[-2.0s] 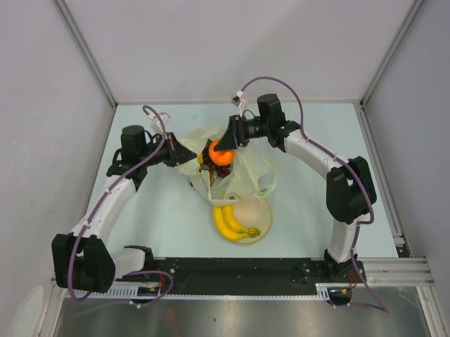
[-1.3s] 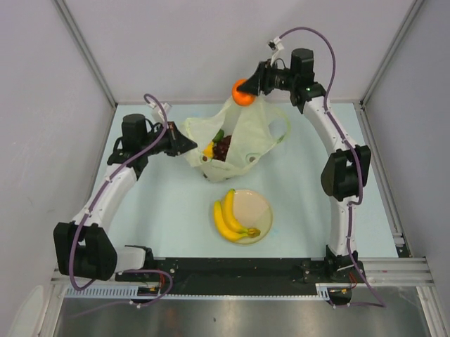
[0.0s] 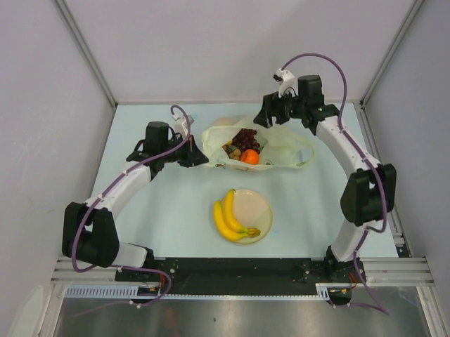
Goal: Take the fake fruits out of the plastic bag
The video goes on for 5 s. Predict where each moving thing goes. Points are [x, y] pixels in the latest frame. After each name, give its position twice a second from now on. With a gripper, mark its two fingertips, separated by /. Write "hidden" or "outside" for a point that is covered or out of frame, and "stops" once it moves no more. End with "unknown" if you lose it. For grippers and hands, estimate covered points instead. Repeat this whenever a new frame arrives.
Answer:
orange: [250, 158] [250, 158] [249, 159] [245, 162] [246, 152] [249, 182] [249, 198] [243, 203] [240, 200] stops
robot's right gripper: [254, 121]/[267, 115] [240, 156]/[251, 149] [245, 160]/[258, 154] [244, 159]/[253, 156] [246, 147]/[252, 145] [252, 178]/[255, 174] [250, 190]/[254, 188] [244, 196]/[249, 195] [237, 194]/[245, 191] [243, 182]/[256, 175] [239, 148]/[251, 142]

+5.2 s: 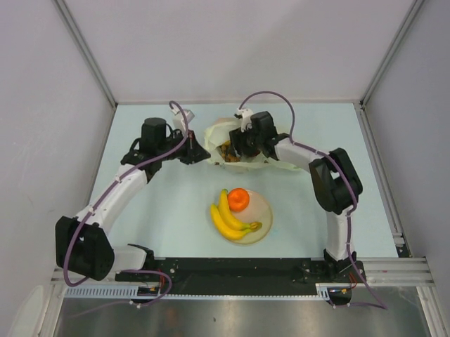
pale green plastic bag: [253, 145] [251, 136] [249, 137] [245, 137] [246, 139] stops
yellow pear: [226, 142] [221, 141] [221, 146] [216, 145] [227, 152] hidden hidden hidden hidden [281, 192] [280, 192]
robot's left gripper: [210, 155]/[210, 155] [213, 141]/[213, 141] [212, 145]/[212, 145] [200, 143]/[200, 143] [206, 145]/[206, 145] [203, 146]/[203, 146] [201, 151]/[201, 151] stops
robot's right gripper: [229, 152]/[241, 145] [216, 130]/[233, 123] [212, 141]/[223, 136] [209, 137]/[221, 128] [218, 152]/[227, 136] [256, 203]/[259, 183] [255, 209]/[256, 191] [249, 212]/[249, 189] [247, 200]/[253, 174] [256, 181]/[268, 158] [279, 195]/[279, 171]

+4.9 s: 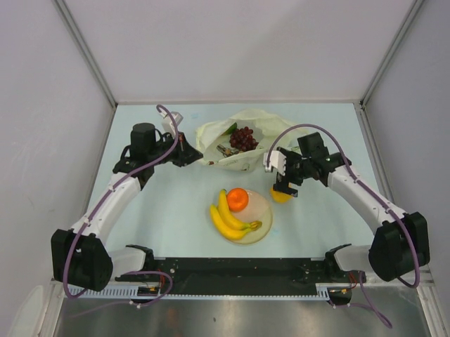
pale green plastic bag: [248, 139] [248, 139] [248, 140] [248, 140] [248, 140] [248, 140] [252, 140] [259, 141] [261, 138] [260, 138] [271, 139]
yellow pear: [281, 192] [275, 194] [263, 202] [253, 213] [248, 211] stops
dark red grape bunch: [243, 139] [243, 139] [243, 139] [243, 139] [243, 139] [243, 139] [244, 140] [250, 143] [251, 142] [250, 142] [258, 143]
tan longan cluster: [227, 151] [227, 151] [227, 151] [227, 151] [227, 151] [227, 151] [228, 152] hidden hidden [244, 154] [254, 152]
robot's left gripper: [202, 155]/[202, 155] [202, 155]/[202, 155] [203, 156]/[203, 156] [204, 156]/[204, 156] [203, 155]/[203, 155] [203, 157]/[203, 157] [208, 149]/[208, 149] [245, 147]/[245, 147] [248, 142]/[248, 142] [241, 147]/[241, 147] [239, 154]/[239, 154]
robot's right gripper: [278, 190]/[280, 166] [282, 204]/[277, 182] [270, 205]/[263, 190] [263, 215]/[254, 200] [257, 216]/[247, 194] [244, 172]/[250, 150] [254, 140]/[263, 132] [312, 150]/[324, 146] [324, 157]/[348, 153] [311, 140]/[328, 146] [301, 128]/[305, 131]

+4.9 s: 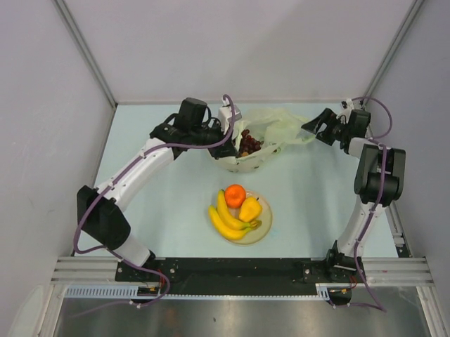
pale green plastic bag: [262, 138] [292, 141] [312, 147] [297, 153] [303, 147] [313, 139] [315, 142] [312, 152] [307, 160] [300, 152] [296, 142]
green and orange mango: hidden hidden hidden [281, 134] [282, 134] [282, 135] [282, 136] hidden hidden hidden [271, 134]
dark red grape bunch: [249, 143] [279, 142] [302, 147] hidden hidden [301, 141] [304, 145] [301, 152] [300, 159] [298, 156] [296, 151]
tan longan cluster: [244, 154] [279, 149] [293, 153] [290, 162] hidden hidden hidden [283, 162] [281, 164] [282, 163] [283, 159]
robot's left gripper: [238, 154]/[238, 154] [247, 142]/[247, 142] [264, 147]/[264, 147] [267, 154]/[267, 154] [262, 151]/[262, 151] [264, 132]/[264, 132] [263, 134]/[263, 134] [257, 144]/[257, 144] [258, 150]/[258, 150] stops
robot's right gripper: [303, 126]/[313, 134] [343, 123]/[343, 123] [344, 147]/[364, 150] [299, 133]/[311, 122] [316, 124]/[335, 109] [347, 110]/[377, 97] [297, 138]/[299, 136] [292, 186]/[293, 185] [281, 161]/[283, 159] [269, 149]/[273, 136] [269, 141]/[271, 125]

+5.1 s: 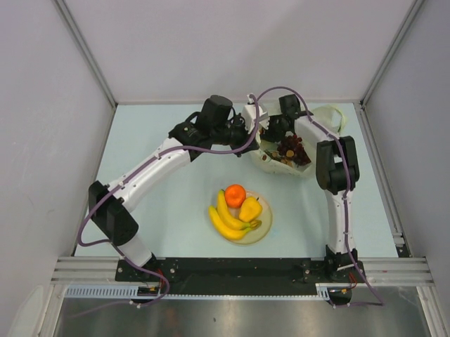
green and orange mango: [271, 133] [273, 136] [282, 139] [274, 182] [274, 210] [269, 214] [268, 216] [267, 218] stops
dark red grape bunch: [295, 150] [299, 154] [299, 159] [299, 151] [295, 151] stops
robot's right gripper: [269, 140]/[271, 125] [274, 143]/[277, 131] [281, 145]/[287, 133] [275, 190]/[277, 176] [278, 218]/[273, 203] [275, 217]/[265, 205] [275, 223]/[265, 212] [275, 225]/[263, 209] [284, 215]/[275, 193] [276, 212]/[276, 212] [270, 212]/[270, 212]

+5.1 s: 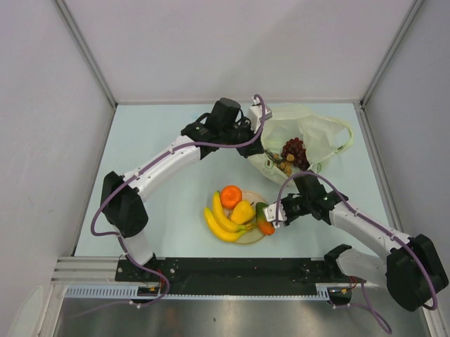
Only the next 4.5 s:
pale green plastic bag: [298, 143] [296, 145] [293, 149] [291, 152] [290, 156] [292, 159] [295, 159] stops
robot's left gripper: [264, 151]/[264, 151] [262, 156]/[262, 156] [250, 169]/[250, 169] [241, 177]/[241, 177] [250, 172]/[250, 172] [259, 171]/[259, 171] [261, 167]/[261, 167] stops
robot's right gripper: [270, 212]/[270, 212] [282, 163]/[282, 163] [267, 165]/[267, 165] [272, 179]/[272, 179] [302, 192]/[302, 192] [313, 183]/[315, 182] [283, 166]/[291, 160] [286, 163]/[286, 163] [284, 155]/[293, 149] [288, 162]/[292, 160]

